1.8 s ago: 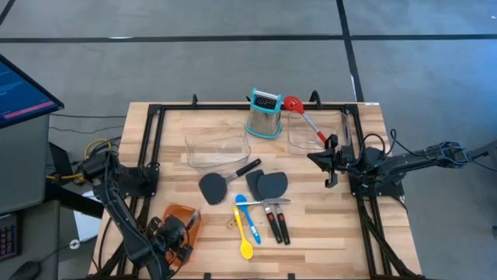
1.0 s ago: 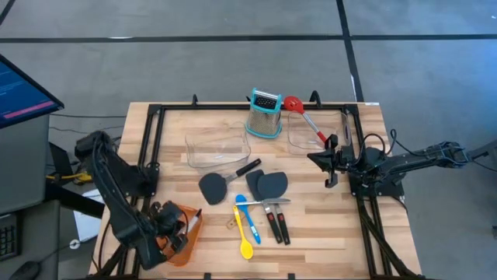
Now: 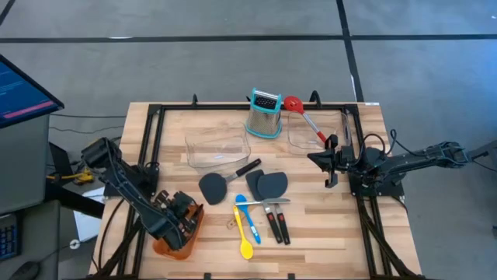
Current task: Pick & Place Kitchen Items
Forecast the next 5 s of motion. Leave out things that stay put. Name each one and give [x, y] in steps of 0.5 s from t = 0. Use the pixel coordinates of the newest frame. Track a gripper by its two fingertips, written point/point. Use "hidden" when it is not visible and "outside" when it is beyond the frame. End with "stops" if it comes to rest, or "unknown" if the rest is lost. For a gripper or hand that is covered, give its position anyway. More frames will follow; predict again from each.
orange plastic tray: [179, 229] [181, 224] [187, 223] [194, 225] [196, 227] stops
silver table knife: [184, 226] [187, 222] [193, 222] [198, 223] [200, 224] stops
robot's left gripper: [187, 205]/[187, 205] [195, 201]/[195, 201] [201, 210]/[201, 210] [201, 219]/[201, 219] [204, 217]/[204, 217] [201, 210]/[201, 210] [204, 196]/[204, 196] [211, 184]/[211, 184] [195, 169]/[195, 169] [187, 169]/[187, 169] [180, 167]/[180, 167]
robot's right gripper: [307, 155]/[307, 155] [307, 155]/[307, 155] [307, 155]/[307, 155] [307, 155]/[307, 155] [307, 155]/[307, 155] [307, 155]/[307, 155] [307, 155]/[307, 155] [307, 156]/[307, 156] [307, 156]/[307, 156] [309, 153]/[309, 153] [296, 152]/[296, 152]

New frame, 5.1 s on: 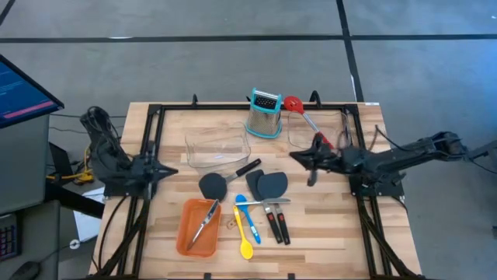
silver table knife: [262, 202] [262, 202] [262, 202] [262, 202] [262, 202] [262, 201] [261, 200] [262, 198] [264, 198] [268, 190] [269, 185]
robot's left gripper: [179, 172]/[179, 172] [180, 183]/[180, 183] [182, 179]/[182, 179] [182, 179]/[182, 179] [182, 179]/[182, 179] [182, 179]/[182, 179] [182, 180]/[182, 180] [184, 183]/[184, 183] [184, 183]/[184, 183] [185, 182]/[185, 182] [203, 176]/[203, 176]
robot's right gripper: [289, 154]/[289, 154] [266, 180]/[266, 180] [280, 197]/[280, 197] [275, 206]/[275, 206] [274, 207]/[274, 198] [274, 207]/[274, 199] [274, 203]/[275, 198] [274, 200]/[274, 200] [272, 199]/[272, 199] [277, 186]/[277, 186] [277, 181]/[277, 181]

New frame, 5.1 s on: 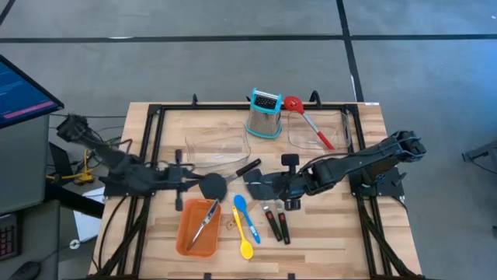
silver table knife: [269, 184] [262, 184] [259, 179] [258, 178] [258, 178] [258, 178] [258, 176] [258, 175] [258, 169] [248, 164] [226, 165]
robot's left gripper: [209, 178]/[209, 178] [235, 173]/[235, 173] [243, 173]/[243, 179] [249, 173]/[249, 180] [254, 172]/[254, 179] [257, 173]/[257, 179] [257, 177]/[257, 177] [258, 176]/[258, 177] [258, 174]/[258, 174] [229, 161]/[229, 161] [203, 164]/[203, 164]
robot's right gripper: [278, 181]/[278, 181] [278, 181]/[278, 181] [278, 178]/[278, 178] [278, 176]/[278, 176] [278, 176]/[278, 176] [278, 176]/[278, 176] [278, 176]/[278, 176] [279, 179]/[278, 175] [293, 179]/[295, 165] [295, 186]/[296, 177] [260, 192]/[260, 186]

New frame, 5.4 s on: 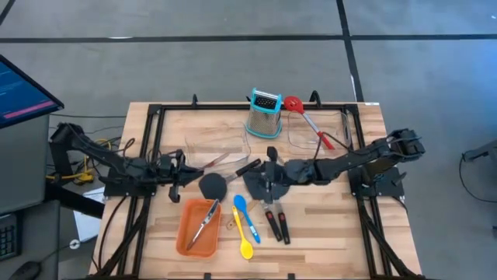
silver table knife: [208, 166] [216, 171] [233, 175] [240, 175] [244, 176] [245, 177] [245, 177] [245, 177] [240, 182] [232, 192] [224, 202]
robot's left gripper: [203, 173]/[203, 173] [212, 178]/[212, 178] [225, 181]/[225, 181] [231, 182]/[231, 182] [239, 180]/[239, 180] [238, 179]/[238, 180] [238, 179]/[238, 179] [238, 177]/[238, 180] [235, 172]/[235, 177] [218, 162]/[218, 168] [209, 159]/[209, 164]
robot's right gripper: [245, 177]/[246, 172] [242, 172]/[242, 165] [242, 178]/[242, 169] [243, 179]/[242, 171] [243, 180]/[243, 175] [244, 177]/[244, 177] [244, 178]/[244, 178] [244, 177]/[244, 177] [244, 178]/[244, 178] [240, 183]/[240, 183] [226, 201]/[226, 201]

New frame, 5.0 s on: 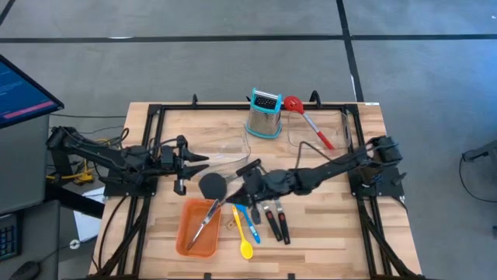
silver table knife: [224, 202] [212, 217] [209, 220] [210, 223] [210, 228] stops
robot's left gripper: [209, 159]/[209, 164] [209, 159]/[209, 165] [209, 159]/[210, 165] [209, 159]/[210, 165] [210, 159]/[210, 165] [209, 173]/[208, 179] [208, 181]/[207, 187] stops
robot's right gripper: [226, 201]/[226, 201] [210, 217]/[210, 217] [207, 219]/[207, 219] [209, 217]/[209, 214] [218, 206]/[217, 198] [244, 195]/[243, 191] [264, 187]/[264, 186] [263, 191]/[263, 191] [283, 189]/[283, 189] [285, 200]/[287, 198] [278, 213]/[284, 208]

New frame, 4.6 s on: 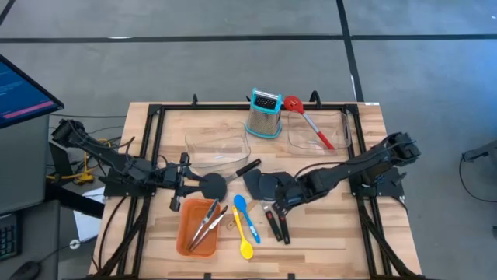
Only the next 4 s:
robot's right gripper: [282, 202]/[286, 199] [280, 215]/[286, 210] [279, 221]/[285, 217] [284, 219]/[288, 216] [288, 208]/[289, 207] [287, 199]/[288, 199] [289, 206]/[291, 204] [282, 219]/[289, 210] [285, 214]/[288, 211]

